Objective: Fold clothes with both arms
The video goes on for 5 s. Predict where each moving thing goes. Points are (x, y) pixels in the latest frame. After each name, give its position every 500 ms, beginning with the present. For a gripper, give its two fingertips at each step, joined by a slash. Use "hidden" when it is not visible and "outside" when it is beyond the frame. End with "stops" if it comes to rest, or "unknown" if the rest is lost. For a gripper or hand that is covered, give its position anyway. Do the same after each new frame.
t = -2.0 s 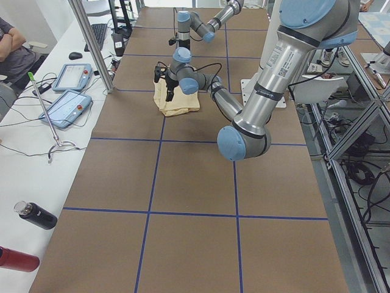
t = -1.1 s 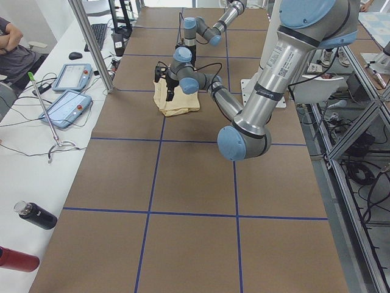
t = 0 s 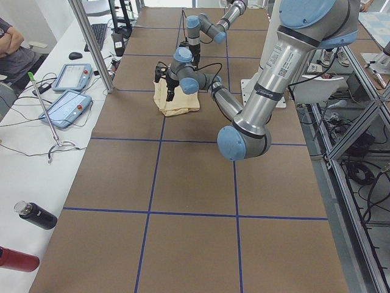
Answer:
pale yellow garment: (177, 93) (177, 93) (177, 93) (177, 93) (178, 92) (186, 85) (202, 77) (208, 75) (209, 75) stops
robot's left gripper: (168, 101)/(168, 88) (168, 101)/(168, 88) (168, 100)/(168, 88) (168, 100)/(168, 88) (168, 101)/(168, 88) (168, 100)/(168, 88) (168, 100)/(168, 87) (168, 99)/(168, 87) (176, 96)/(177, 83) (205, 94)/(203, 81) (216, 97)/(214, 86)
robot's right gripper: (197, 70)/(197, 70) (195, 70)/(197, 69) (194, 71)/(196, 68) (195, 71)/(195, 70) (195, 69)/(195, 69) (206, 63)/(206, 62) (227, 60)/(227, 59) (243, 62)/(243, 62) (232, 63)/(234, 59) (213, 57)/(216, 52) (205, 55)/(208, 51)

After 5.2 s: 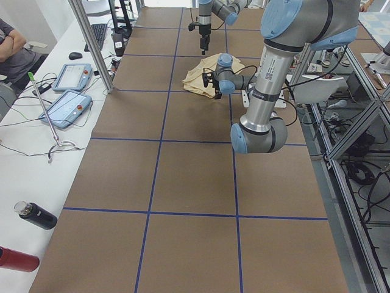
pale yellow garment: (211, 75) (211, 75) (211, 75) (211, 75) (211, 75) (210, 75) (209, 75) (207, 76) (202, 81) (197, 85) (193, 88)
robot's left gripper: (216, 98)/(214, 88) (215, 98)/(214, 89) (214, 98)/(213, 90) (213, 97)/(212, 90) (213, 98)/(211, 91) (212, 96)/(212, 92) (210, 93)/(210, 93) (197, 94)/(197, 93) (180, 98)/(180, 98) (165, 99)/(165, 99) (154, 98)/(154, 98)

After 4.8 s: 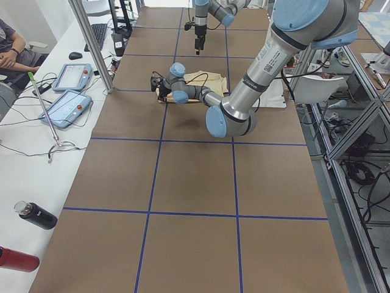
pale yellow garment: (194, 87) (191, 88) (188, 89) (186, 89) stops
robot's left gripper: (159, 99)/(159, 99) (153, 97)/(153, 97) (154, 99)/(154, 88) (164, 99)/(164, 86) (170, 94)/(170, 80) stops
robot's right gripper: (198, 55)/(202, 50) (198, 55)/(202, 50) (197, 59)/(199, 54) (200, 67)/(200, 61) (209, 75)/(206, 68) (214, 79)/(210, 72) (215, 80)/(211, 74) (218, 81)/(213, 76) (216, 80)/(214, 78) (214, 79)/(214, 79) (213, 78)/(213, 77)

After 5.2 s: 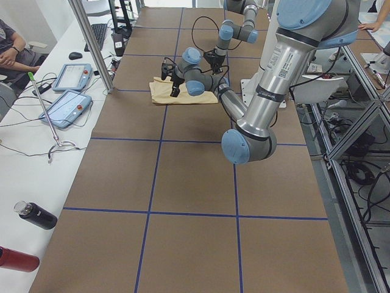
robot's right gripper: (214, 77)/(213, 77) (215, 76)/(215, 76) (216, 76)/(216, 75) (215, 73)/(215, 73) (214, 73)/(213, 71) (214, 74)/(211, 67) (212, 78)/(208, 70) (212, 80)/(208, 71) (212, 80)/(208, 72) (211, 79)/(207, 71) (208, 76)/(204, 68)

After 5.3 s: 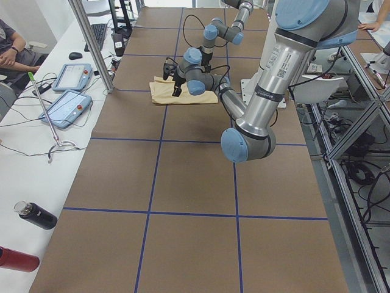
robot's right gripper: (206, 75)/(203, 66) (208, 78)/(204, 69) (211, 81)/(206, 73) (211, 81)/(207, 73) (210, 80)/(206, 72) (208, 79)/(204, 71) (206, 77)/(203, 69) (204, 75)/(201, 67) (203, 74)/(199, 66) (199, 70)/(195, 62) (194, 65)/(190, 57)

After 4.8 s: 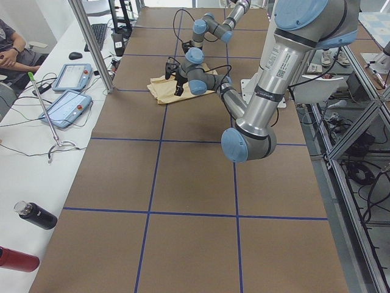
robot's left gripper: (176, 95)/(176, 81) (176, 92)/(177, 78) (176, 91)/(177, 78) (176, 91)/(177, 77) (176, 90)/(177, 76) (177, 89)/(177, 75) (177, 87)/(178, 73) (177, 87)/(178, 73) (177, 87)/(178, 72) (177, 86)/(178, 72) (186, 85)/(185, 70)
robot's right gripper: (197, 68)/(193, 60) (191, 63)/(187, 55) (182, 68)/(178, 60) (174, 77)/(170, 69) (173, 78)/(169, 70) (173, 79)/(169, 71) (173, 79)/(169, 71) (171, 77)/(167, 69) (169, 75)/(165, 67) (167, 72)/(163, 64) (167, 68)/(164, 61)

